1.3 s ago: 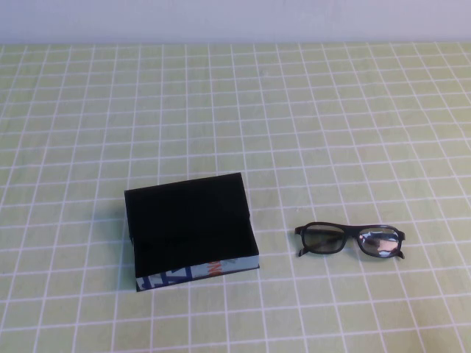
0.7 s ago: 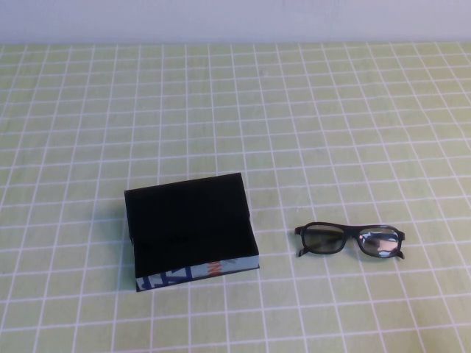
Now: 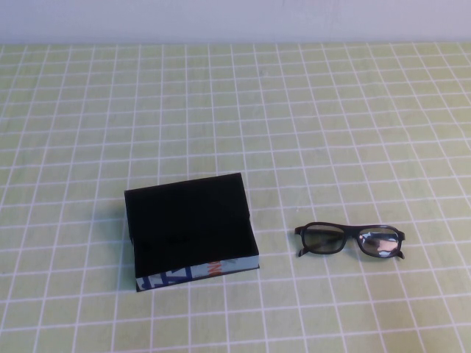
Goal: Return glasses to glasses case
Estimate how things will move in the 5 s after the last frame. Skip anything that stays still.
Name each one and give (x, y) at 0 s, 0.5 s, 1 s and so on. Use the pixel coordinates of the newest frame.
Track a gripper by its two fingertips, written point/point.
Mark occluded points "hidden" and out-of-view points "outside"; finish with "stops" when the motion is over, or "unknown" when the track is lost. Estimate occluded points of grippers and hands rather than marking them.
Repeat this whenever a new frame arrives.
black-framed glasses: (350, 240) (350, 240) (350, 240) (350, 240) (350, 240) (350, 240) (350, 240) (351, 237) (352, 229) (354, 222) (343, 215)
robot's right gripper: outside outside outside outside (433, 188)/(433, 188) (377, 225)/(383, 194) (360, 241)/(367, 211) (353, 244)/(360, 216) (353, 238)/(354, 233) (351, 224)/(351, 223) (341, 217)/(341, 216)

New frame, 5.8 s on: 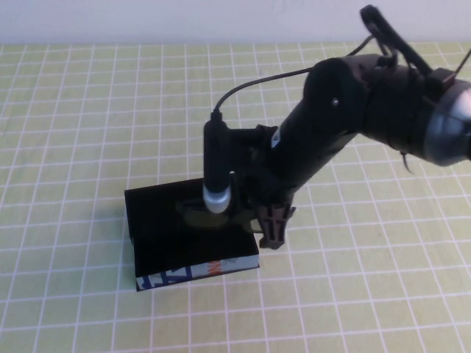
black-framed glasses: (234, 215) (202, 225) (192, 227) (193, 237) (193, 250) (193, 256) (193, 257) (193, 257) (193, 257) (193, 257) (193, 248)
robot's right gripper: (236, 218)/(236, 217) (195, 227)/(195, 225) (196, 229)/(196, 227) (199, 235)/(199, 234) (199, 237)/(198, 224) (196, 240)/(196, 230) (196, 264)/(197, 257) (190, 259)/(190, 253) (198, 225)/(199, 218) (204, 245)/(207, 226) (207, 243)/(207, 241)

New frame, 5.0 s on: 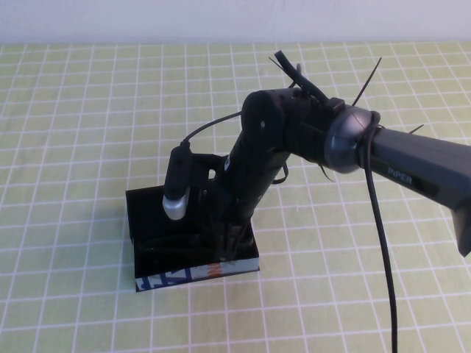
black-framed glasses: (193, 249) (191, 233) (191, 229) (192, 242) (193, 252) stops
robot's left gripper: outside outside outside outside outside outside (110, 272)/(110, 272) (147, 310)/(147, 310) (163, 288)/(163, 288) (73, 189)/(73, 189) (83, 239)/(83, 239)
robot's right gripper: (207, 243)/(207, 241) (207, 228)/(208, 226) (203, 221)/(204, 217) (196, 227)/(200, 209) (204, 208)/(205, 204) (223, 147)/(223, 147) (243, 145)/(243, 145) (244, 165)/(244, 165) (244, 167)/(244, 167) (244, 171)/(244, 171) (244, 172)/(244, 172)

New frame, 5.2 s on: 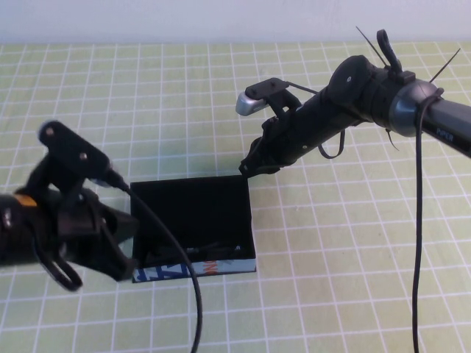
black and blue glasses case: (192, 229) (191, 227) (190, 229) (190, 238) (191, 249) stops
robot's left gripper: (133, 224)/(133, 224) (164, 290)/(164, 290) (179, 291)/(179, 291) (178, 287)/(178, 287) (178, 287)/(178, 287) (183, 283)/(183, 283) (57, 258)/(57, 258) outside outside outside outside
robot's right gripper: (244, 172)/(244, 172) (235, 174)/(235, 174) (228, 182)/(228, 182) (221, 196)/(221, 196) (181, 249)/(181, 249) (190, 239)/(190, 239) (242, 121)/(242, 121) (337, 77)/(337, 77) outside outside outside

